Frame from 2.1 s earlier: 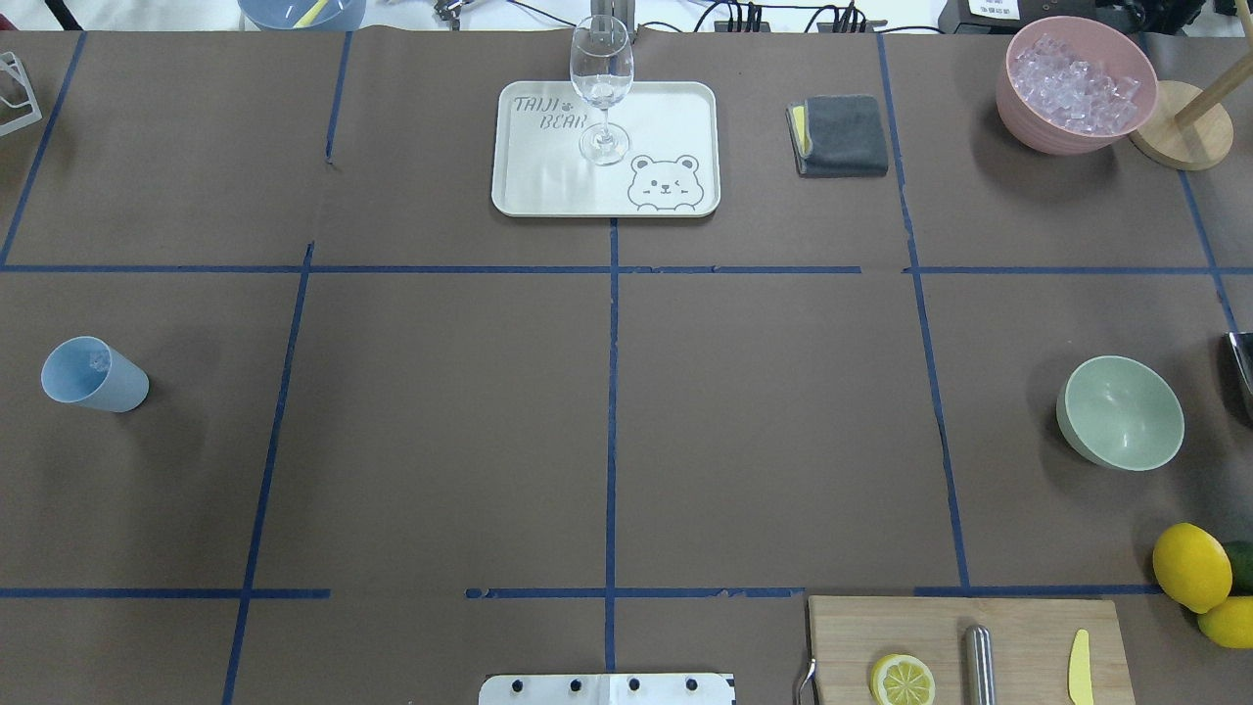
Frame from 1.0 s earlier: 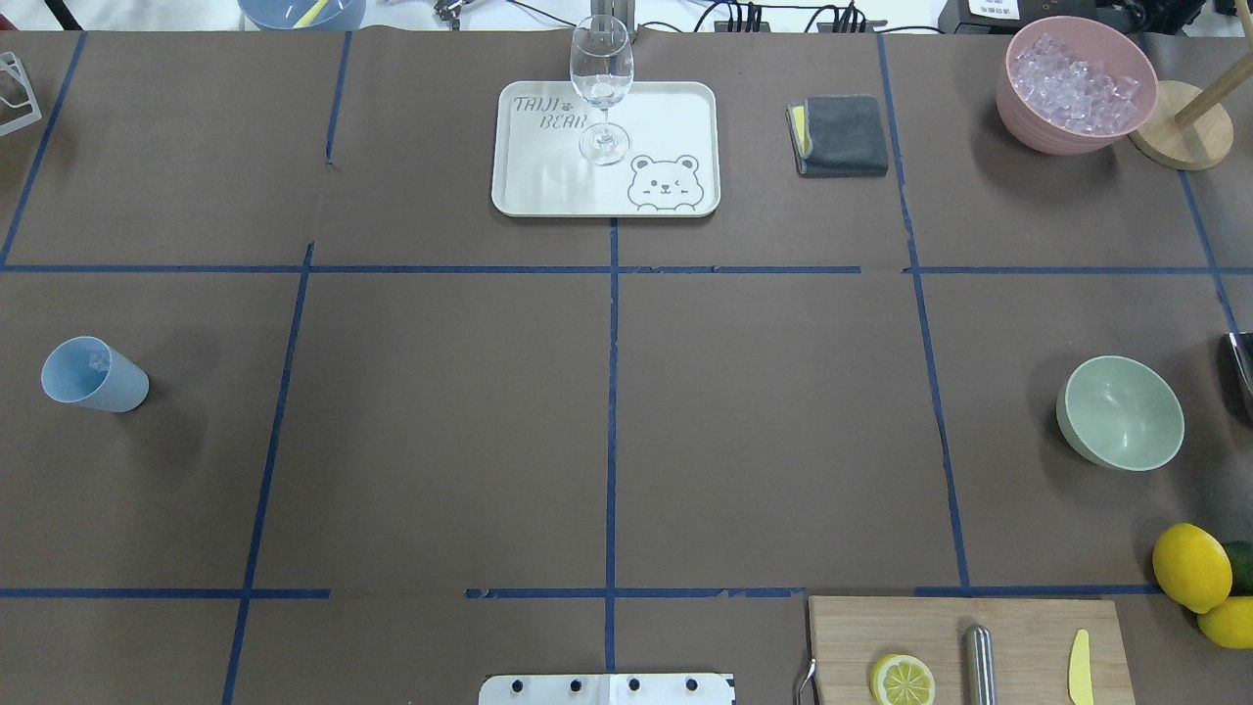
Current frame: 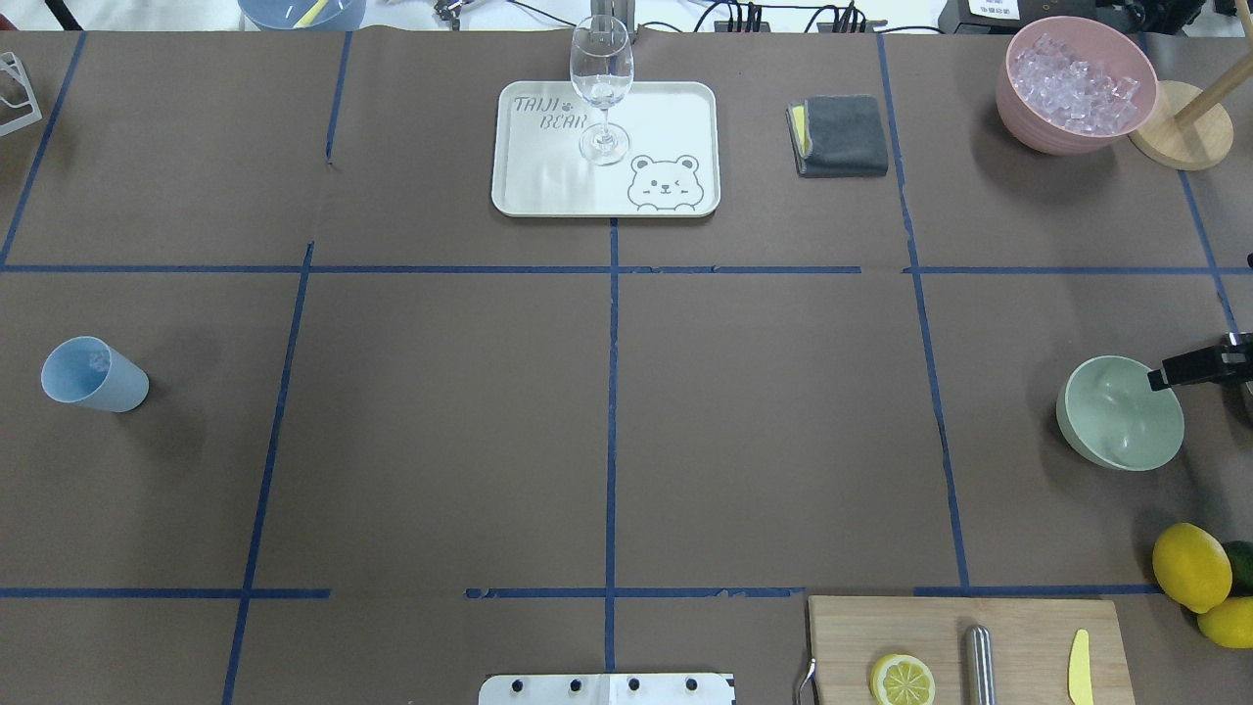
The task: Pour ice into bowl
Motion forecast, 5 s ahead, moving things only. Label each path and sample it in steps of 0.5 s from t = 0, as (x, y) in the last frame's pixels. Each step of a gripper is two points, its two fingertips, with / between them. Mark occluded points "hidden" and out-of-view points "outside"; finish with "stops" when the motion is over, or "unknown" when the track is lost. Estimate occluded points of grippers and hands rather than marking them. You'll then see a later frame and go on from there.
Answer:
green bowl: (1120, 413) (1120, 413) (1119, 412) (1085, 364) (947, 301) (682, 306) (553, 339) (494, 373) (487, 381) stops
robot's left gripper: outside outside outside outside outside outside outside outside/(60, 280) outside/(70, 366) outside/(65, 402) outside/(73, 407)
robot's right gripper: (1150, 382)/(1216, 378) (1123, 411)/(1186, 408) (1144, 419)/(1177, 418) (1140, 386)/(1144, 386) (979, 298)/(984, 299) (720, 321)/(724, 322) (579, 359)/(582, 360) (545, 391)/(549, 393) (525, 391)/(543, 398) (498, 356)/(565, 385) (519, 305)/(591, 340)

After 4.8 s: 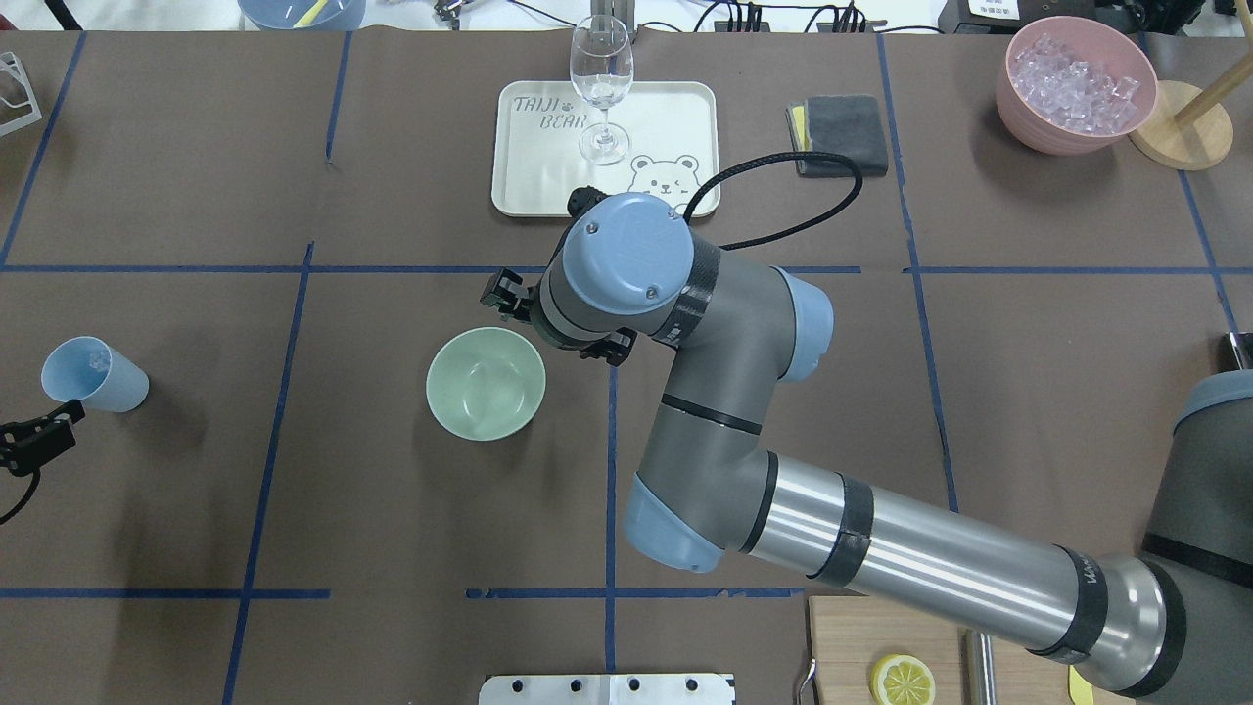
light blue cup: (94, 374) (94, 374) (94, 374) (94, 374) (93, 370) (91, 363) (93, 350) (103, 325) (228, 309) (332, 320) (372, 339)
ice cubes: (102, 370) (102, 370) (102, 370) (102, 370) (101, 367) (99, 362) (101, 350) (109, 327) (231, 312) (325, 317) hidden
robot's left gripper: outside/(73, 406) (17, 394)/(97, 397) (41, 386)/(120, 389) (61, 380)/(140, 383) (64, 368)/(143, 369) (59, 356)/(138, 355) (72, 347)/(135, 346) (98, 314)/(157, 320) (221, 275)/(281, 298) (325, 299)/(377, 333) (397, 308)/(428, 348)
robot's right gripper: (509, 315)/(581, 349) (537, 304)/(609, 339) (558, 306)/(630, 341) (564, 306)/(637, 342) (567, 307)/(640, 343) (567, 306)/(640, 343) (565, 306)/(639, 342) (573, 303)/(647, 340) (655, 251)/(727, 293) (732, 219)/(802, 263) (776, 212)/(844, 257)

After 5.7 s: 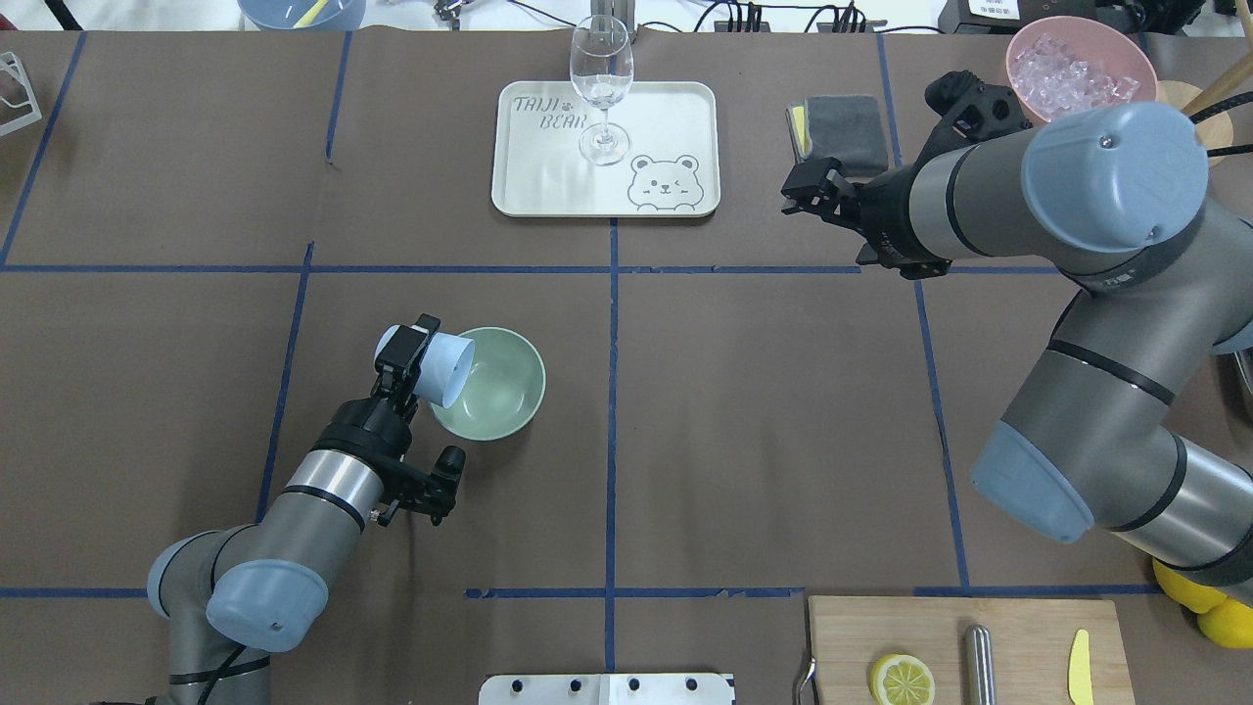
light blue cup: (425, 364) (423, 364) (425, 364) (423, 364) (367, 348) (284, 332) (200, 337) (115, 343) (63, 351) (70, 362) (79, 367)
robot's left gripper: (429, 320)/(423, 356) (434, 322)/(415, 354) (438, 322)/(416, 353) (420, 318)/(415, 357) (348, 317)/(380, 362) (255, 316)/(310, 345) (158, 315)/(222, 327) (73, 334)/(134, 339) (51, 341)/(111, 345) (65, 353)/(123, 356) (75, 360)/(131, 363)
robot's right gripper: (789, 206)/(857, 252) (792, 208)/(859, 254) (792, 211)/(859, 256) (778, 223)/(845, 267) (772, 226)/(839, 269) (769, 227)/(837, 269) (766, 236)/(834, 278) stops

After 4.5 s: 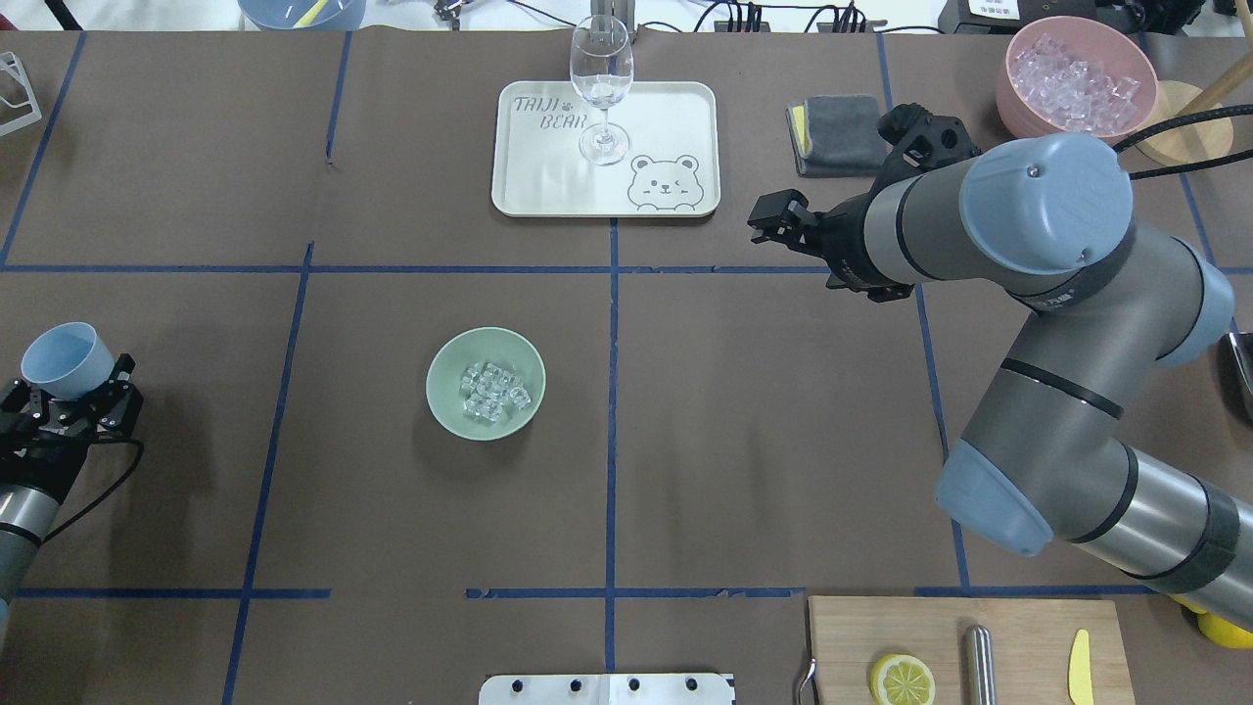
light blue cup: (71, 362) (79, 367) (86, 373) (88, 379) (88, 386) stops
robot's left gripper: (66, 354)/(124, 357) (76, 360)/(132, 364) (67, 364)/(140, 368) (70, 372)/(145, 379) (42, 409)/(115, 431) outside/(53, 507) outside outside outside/(14, 170) outside/(15, 172) outside/(6, 176)
robot's right gripper: (758, 235)/(827, 277) (756, 234)/(825, 276) (753, 231)/(822, 274) (752, 230)/(821, 273) (750, 231)/(819, 274) (730, 245)/(800, 288) (648, 273)/(721, 320) (546, 362)/(617, 403) (510, 401)/(578, 435) (507, 401)/(566, 427) (515, 403)/(556, 418)

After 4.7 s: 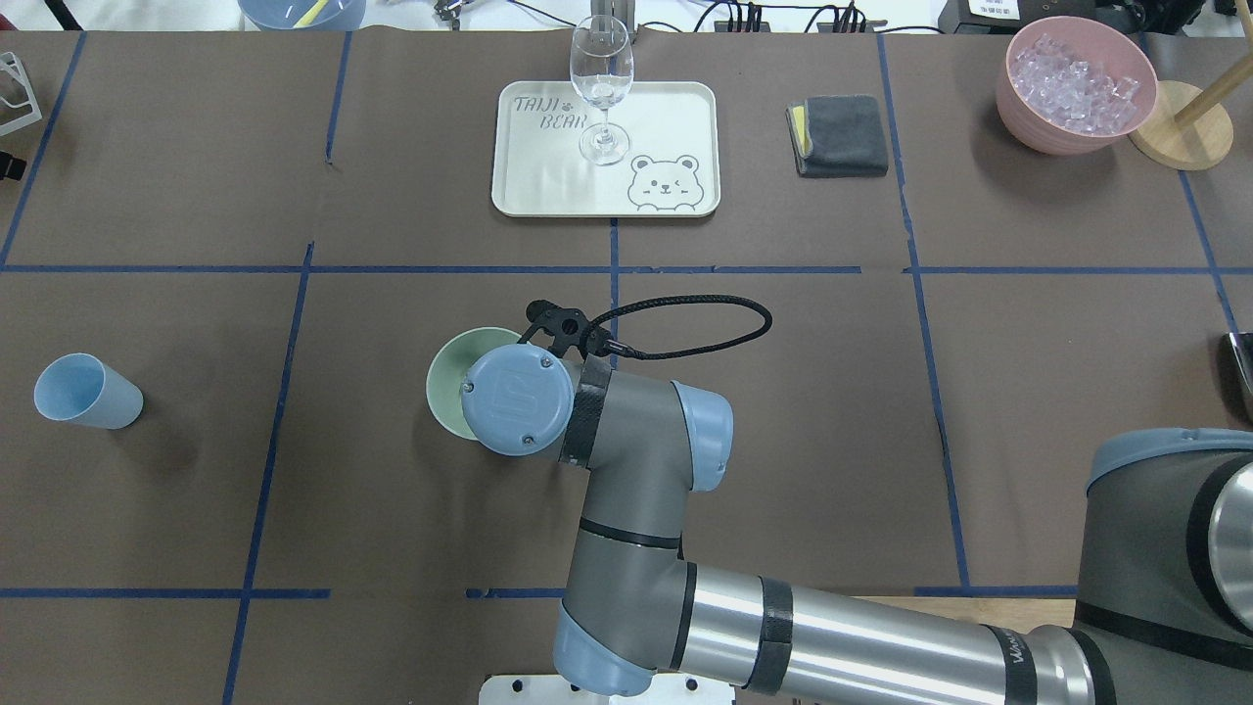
green bowl: (486, 384) (511, 374) (536, 364) (630, 361) (805, 366) (981, 372) (1046, 377) (1044, 382) (1041, 386) stops
ice cubes: hidden hidden hidden (622, 377) (792, 383) (963, 389) (1028, 395) (1026, 399) (1022, 403) stops
robot's left gripper: outside/(14, 172) outside/(1, 181) outside outside outside outside outside outside outside outside outside
robot's right gripper: (509, 401)/(565, 424) (525, 404)/(543, 410) (551, 379)/(555, 380) (748, 383)/(751, 384) (966, 366)/(969, 366) (1076, 370)/(1079, 370) (1086, 382)/(1089, 382) (1080, 384)/(1083, 384) (1070, 387)/(1084, 388) (1103, 348)/(1161, 357) (1240, 297)/outside

